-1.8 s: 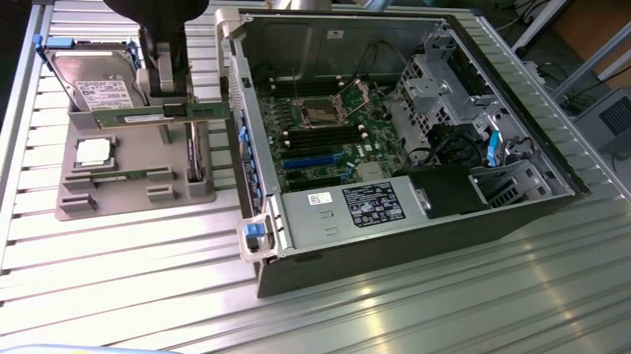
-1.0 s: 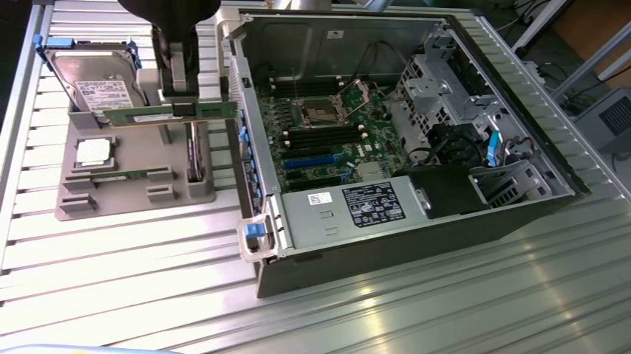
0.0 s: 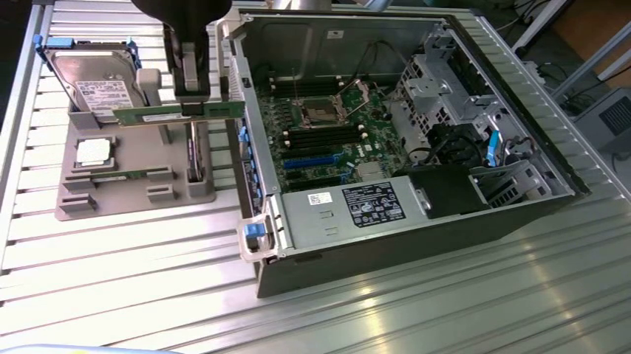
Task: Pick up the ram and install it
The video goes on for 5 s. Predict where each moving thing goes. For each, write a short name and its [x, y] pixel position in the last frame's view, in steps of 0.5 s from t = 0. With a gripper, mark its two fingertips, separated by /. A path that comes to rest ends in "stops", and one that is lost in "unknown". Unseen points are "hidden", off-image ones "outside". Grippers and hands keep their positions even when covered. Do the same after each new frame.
green RAM stick: [179, 114] [183, 113] [185, 113] [192, 113] [197, 113] [201, 112] [207, 112] [211, 112] [215, 112] [219, 112] [223, 112]
gripper: [162, 153]/[162, 155] [166, 154]/[165, 155] [169, 154]/[168, 155] [173, 154]/[172, 155] [177, 154]/[176, 156] [181, 154]/[181, 156] [187, 155]/[186, 156] [191, 155]/[190, 156] [193, 155]/[193, 157] [196, 155]/[196, 157] [200, 155]/[199, 157]

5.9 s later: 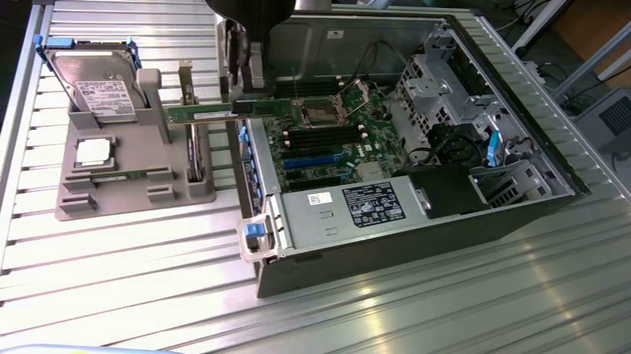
green RAM stick: [230, 111] [233, 111] [237, 111] [241, 111] [243, 111] [248, 110] [252, 110] [256, 110] [261, 109] [266, 109] [272, 109]
gripper: [206, 156]/[205, 157] [209, 156]/[208, 158] [213, 156]/[213, 158] [217, 156]/[217, 158] [220, 156]/[220, 158] [224, 157]/[224, 158] [228, 157]/[227, 159] [230, 157]/[230, 159] [234, 157]/[233, 159] [238, 157]/[238, 159] [245, 157]/[245, 159]

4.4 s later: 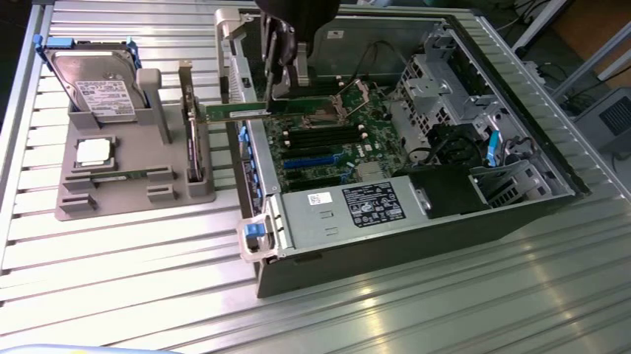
green RAM stick: [264, 109] [271, 109] [277, 108] [284, 108] [291, 107] [299, 107] [309, 106] [315, 106] [321, 106] [329, 106] [336, 105]
gripper: [237, 157]/[237, 159] [245, 157]/[244, 159] [251, 158]/[251, 159] [257, 158]/[257, 159] [264, 158]/[264, 160] [272, 158]/[272, 160] [280, 158]/[280, 160] [287, 159]/[287, 160] [293, 159]/[293, 161] [301, 159]/[301, 161] [309, 159]/[309, 161]

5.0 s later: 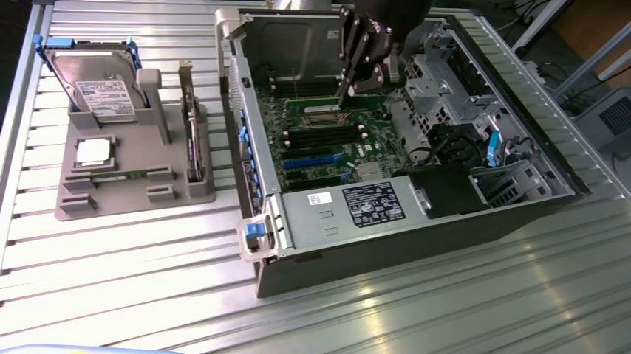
green RAM stick: [336, 105] [342, 105] [349, 104] [354, 104] [358, 104] [363, 103] [368, 103] [374, 103] [380, 103] [386, 103] [391, 102]
gripper: [309, 159]/[309, 161] [315, 160]/[315, 161] [322, 160]/[323, 162] [328, 160]/[328, 162] [334, 160]/[334, 162] [341, 161]/[341, 162] [347, 161]/[347, 162] [353, 161]/[353, 163] [359, 161]/[359, 163] [364, 161]/[364, 163] [371, 162]/[372, 163]

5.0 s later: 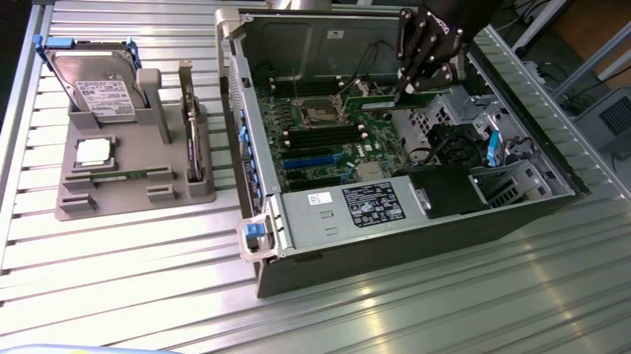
green RAM stick: [391, 102] [397, 102] [403, 101] [410, 101] [414, 101] [414, 101] [414, 101] [412, 103] [409, 106] [407, 110] [404, 113]
gripper: [371, 162]/[372, 163] [379, 162]/[379, 163] [387, 162]/[387, 164] [395, 162]/[396, 164] [402, 162]/[403, 164] [403, 162]/[403, 164] [402, 163]/[402, 165] [401, 164]/[401, 166] [400, 168]/[400, 169] [398, 172]/[399, 173] [397, 175]/[397, 177]

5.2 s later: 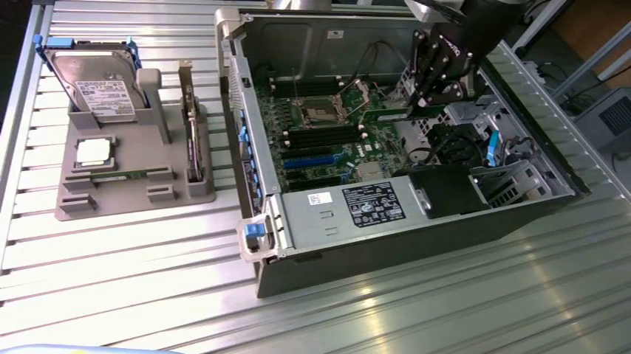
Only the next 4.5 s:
green RAM stick: [403, 114] [401, 118] [398, 122] [396, 125] [395, 127] [393, 129] [391, 132] [390, 134] [388, 136] [386, 139]
gripper: [396, 176]/[397, 178] [395, 181]/[395, 182] [393, 185]/[394, 187] [392, 189]/[392, 191] [391, 192]/[391, 193] [390, 194]/[391, 196] [389, 196]/[390, 198] [389, 198]/[389, 200] [388, 201]/[388, 202] [387, 203]/[387, 205]

